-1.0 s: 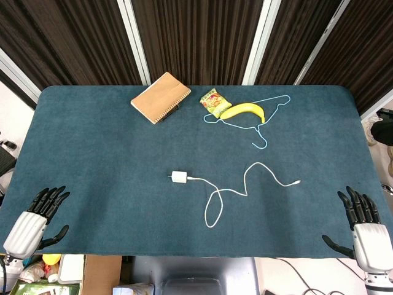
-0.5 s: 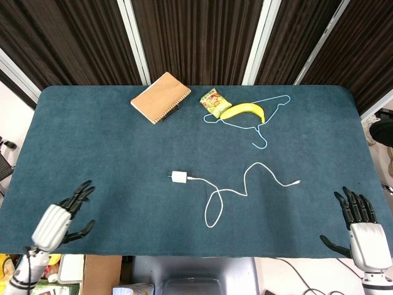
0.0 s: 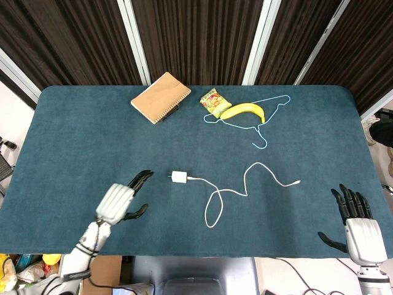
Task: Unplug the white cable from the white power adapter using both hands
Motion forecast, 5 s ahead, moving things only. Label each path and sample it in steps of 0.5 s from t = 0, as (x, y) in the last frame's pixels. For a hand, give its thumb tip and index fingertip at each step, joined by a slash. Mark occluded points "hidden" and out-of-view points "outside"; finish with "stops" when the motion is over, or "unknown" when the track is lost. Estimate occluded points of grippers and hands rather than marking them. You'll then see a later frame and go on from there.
white power adapter: (179, 177) (179, 177) (179, 177) (179, 178) (180, 180) (183, 182) (173, 185) (165, 183) stops
left robot hand: (147, 205)/(153, 173) (182, 194)/(190, 166) (180, 188)/(187, 166) (180, 187)/(184, 170) (181, 187)/(184, 173) (183, 188)/(186, 175) (173, 191)/(176, 178) (166, 189)/(168, 176) stops
right robot hand: (319, 233)/(332, 189) (324, 229)/(340, 186) (329, 228)/(347, 185) (330, 228)/(348, 185) (323, 226)/(340, 183) (306, 221)/(322, 177) (258, 193)/(263, 169) (205, 183)/(207, 170) (181, 187)/(182, 175) (176, 183)/(178, 177) (176, 182)/(178, 177)

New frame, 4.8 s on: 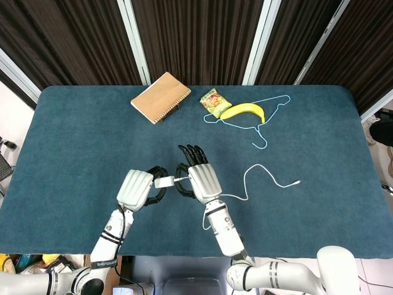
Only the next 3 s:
white power adapter: (164, 182) (165, 181) (164, 179) (157, 178) (151, 181) (156, 184) (157, 184)
white cable: (233, 193) (234, 193) (235, 194) (240, 194) (247, 193) stops
left robot hand: (165, 188)/(167, 175) (166, 187)/(168, 174) (164, 185)/(166, 172) (156, 184)/(159, 172) (149, 187)/(153, 174) (150, 188)/(156, 168) (127, 200)/(134, 170)
right robot hand: (176, 182)/(177, 176) (177, 182)/(179, 177) (183, 180)/(185, 175) (207, 174)/(210, 169) (237, 167)/(236, 161) (240, 171)/(242, 145) (279, 195)/(283, 155)

